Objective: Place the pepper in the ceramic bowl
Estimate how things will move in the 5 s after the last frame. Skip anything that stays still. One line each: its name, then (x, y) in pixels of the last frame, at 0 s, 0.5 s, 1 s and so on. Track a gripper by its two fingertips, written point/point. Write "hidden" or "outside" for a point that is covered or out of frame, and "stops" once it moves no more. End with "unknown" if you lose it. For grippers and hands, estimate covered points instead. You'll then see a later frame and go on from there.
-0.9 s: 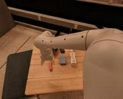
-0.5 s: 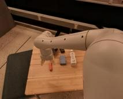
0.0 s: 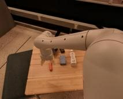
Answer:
robot's right gripper: (43, 65)/(55, 64) (43, 65)/(55, 64) (43, 65)/(55, 64) (42, 59)/(54, 56) (40, 55)/(51, 51) (43, 57)/(54, 54) (44, 61)/(54, 58) (44, 64)/(54, 61) (45, 66)/(54, 62) (45, 66)/(54, 62) (45, 66)/(54, 63)

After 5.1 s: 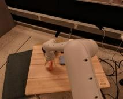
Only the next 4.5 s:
red chili pepper: (51, 65) (51, 65) (52, 64) (51, 61) (51, 59) (52, 56) (53, 50) (52, 48) (53, 47) hidden
robot's right gripper: (45, 66)/(55, 64) (49, 67)/(55, 65) (52, 66)/(52, 66) (50, 62)/(51, 62) (51, 61)/(51, 61) (53, 58)/(53, 57) (52, 51)/(53, 51) (51, 49)/(52, 48) (51, 49)/(52, 48) (49, 51)/(50, 50)

